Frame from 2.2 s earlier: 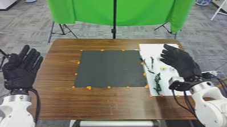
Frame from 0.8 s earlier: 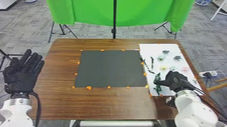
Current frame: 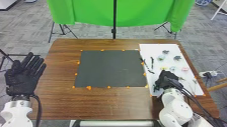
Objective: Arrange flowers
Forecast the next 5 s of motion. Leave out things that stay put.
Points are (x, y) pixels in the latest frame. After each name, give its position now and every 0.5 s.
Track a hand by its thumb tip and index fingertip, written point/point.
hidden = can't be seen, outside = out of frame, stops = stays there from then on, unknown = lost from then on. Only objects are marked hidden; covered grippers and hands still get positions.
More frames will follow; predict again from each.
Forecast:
green leafy sprig: (157, 84) (158, 84) (121, 70) (98, 80) (92, 81) (92, 80) (92, 80) (89, 80) (86, 80) stops
left robot hand: (17, 61)/(31, 53) (15, 63)/(29, 56) (11, 69)/(26, 61) (25, 64)/(38, 57) (30, 62)/(43, 55) (28, 62)/(42, 55) (23, 64)/(37, 57) (25, 65)/(39, 58) (27, 64)/(41, 57) (21, 66)/(35, 58) (16, 68)/(31, 60)
right robot hand: (155, 85)/(161, 75) (157, 83)/(163, 78) (119, 68)/(123, 62) (97, 79)/(100, 71) (93, 80)/(95, 71) (93, 79)/(97, 71) (95, 79)/(99, 74) (92, 80)/(96, 74) (91, 78)/(96, 72) (123, 72)/(133, 66) (172, 73)/(184, 68)

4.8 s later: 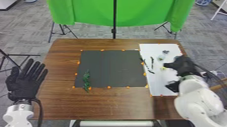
branched stem with olive tufts: hidden (186, 85) (165, 81) (144, 76) (123, 72) (110, 76) (108, 77) stops
left robot hand: (15, 67)/(31, 59) (16, 68)/(31, 60) (19, 67)/(34, 60) (22, 67)/(36, 60) (25, 66)/(39, 59) (30, 64)/(43, 58) (32, 63)/(46, 57) (32, 63)/(46, 57) (30, 65)/(43, 59) (25, 68)/(39, 61) (25, 67)/(38, 60)
right robot hand: (164, 65)/(176, 60) (185, 85)/(197, 79) (165, 81)/(174, 75) (145, 77)/(152, 71) (124, 73)/(129, 67) (111, 78)/(115, 72) (107, 79)/(112, 74) (104, 80)/(109, 75) (104, 77)/(111, 72) (122, 64)/(131, 60) (138, 63)/(145, 58)

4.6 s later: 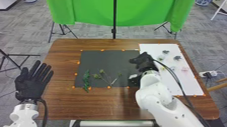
dark green forked stem: hidden hidden (147, 65) (141, 68) (132, 74) (128, 76) (126, 77) stops
left robot hand: (25, 68)/(38, 61) (25, 67)/(38, 60) (26, 67)/(40, 60) (28, 67)/(42, 60) (29, 68)/(42, 61) (29, 67)/(43, 60) (28, 67)/(42, 60) (27, 68)/(41, 61) (26, 68)/(40, 61) (25, 69)/(39, 62) (26, 70)/(40, 63)
right robot hand: (130, 61)/(138, 57) (140, 63)/(146, 59) (147, 64)/(151, 58) (143, 66)/(146, 60) (134, 74)/(137, 67) (130, 77)/(133, 70) (131, 77)/(132, 69) (142, 74)/(143, 66) (153, 70)/(155, 63) (152, 68)/(153, 61) (132, 67)/(133, 61)

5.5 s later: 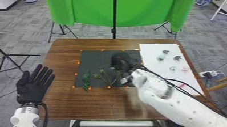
yellow flower: (113, 68) hidden hidden hidden (83, 78) stops
white star-shaped flower: (173, 68) (173, 68) (173, 68) hidden hidden (173, 68) (159, 65) (145, 62) (114, 62) (90, 65) (86, 66)
left robot hand: (26, 72)/(40, 65) (28, 68)/(41, 62) (28, 66)/(42, 61) (27, 68)/(41, 61) (26, 69)/(39, 62) (24, 70)/(37, 63) (25, 72)/(38, 64) (25, 73)/(38, 66) (29, 72)/(42, 65) stops
right robot hand: (112, 67)/(113, 61) (86, 72)/(84, 65) (78, 72)/(76, 64) (101, 64)/(101, 56) (123, 57)/(125, 49) (167, 63)/(170, 55) (156, 62)/(158, 55) (145, 61)/(146, 56) (113, 62)/(114, 56) (90, 64)/(91, 57) (89, 63)/(88, 55)

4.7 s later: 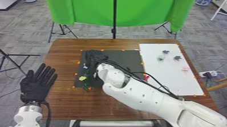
pink flower: (185, 69) (185, 69) (185, 69) (185, 69) hidden hidden hidden hidden hidden (97, 73) (97, 73)
right robot hand: (87, 65)/(87, 57) (90, 61)/(90, 53) (145, 63)/(149, 55) (180, 67)/(184, 60) (177, 68)/(179, 63) (147, 63)/(148, 58) (107, 63)/(105, 57) (95, 67)/(93, 60) (96, 70)/(94, 63) (109, 69)/(108, 61) (141, 62)/(142, 55)

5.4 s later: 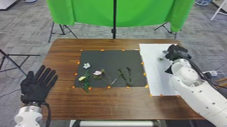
pale blue flower: (161, 58) (159, 57) (147, 55) (121, 67) (111, 72) stops
right robot hand: (166, 57)/(168, 50) (158, 60)/(160, 53) (147, 56)/(149, 51) (122, 68)/(121, 62) (113, 72)/(111, 65) (127, 63)/(127, 55) (148, 59)/(150, 52) (170, 61)/(172, 56) (162, 61)/(163, 56) (127, 62)/(126, 56) (122, 68)/(121, 61)

